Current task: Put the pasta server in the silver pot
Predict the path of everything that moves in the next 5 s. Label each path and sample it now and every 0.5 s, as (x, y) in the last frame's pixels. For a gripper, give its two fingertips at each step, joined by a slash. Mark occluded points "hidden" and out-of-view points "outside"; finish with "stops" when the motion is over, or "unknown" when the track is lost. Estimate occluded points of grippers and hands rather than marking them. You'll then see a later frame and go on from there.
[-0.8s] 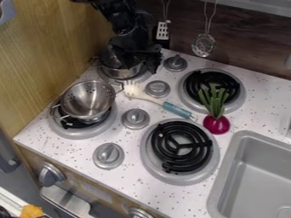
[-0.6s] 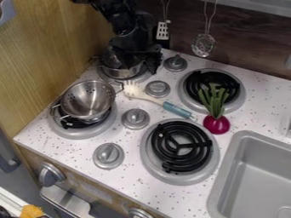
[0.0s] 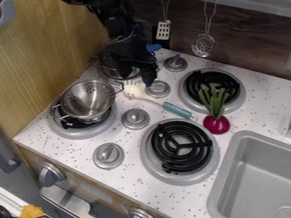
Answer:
white pasta server with teal handle: (157, 102) (157, 102) (157, 102) (157, 102) (157, 102) (157, 102) (157, 102) (157, 102) (157, 102) (156, 103) (155, 95)
black robot gripper: (124, 78)/(149, 86) (122, 82)/(145, 89) (134, 87)/(150, 89) (146, 93)/(155, 88) (161, 103)/(165, 93) (162, 112)/(166, 100) (163, 115)/(167, 103) (165, 114)/(167, 105) (165, 113)/(167, 105) (164, 110)/(166, 104) (164, 103)/(165, 96)

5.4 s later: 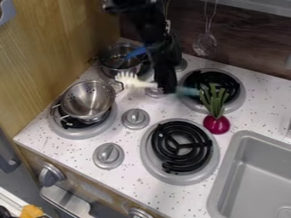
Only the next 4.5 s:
white pasta server with teal handle: (158, 86) (151, 76) (138, 77) (125, 84) (116, 85) (111, 84) (109, 85) (109, 89) (108, 92) (108, 92)
black robot gripper: (167, 93)/(168, 87) (162, 85)/(163, 79) (152, 84)/(152, 78) (142, 87)/(140, 80) (132, 87)/(130, 80) (127, 85)/(125, 78) (124, 84)/(120, 76) (124, 88)/(118, 77) (122, 92)/(115, 81) (129, 73)/(121, 62)

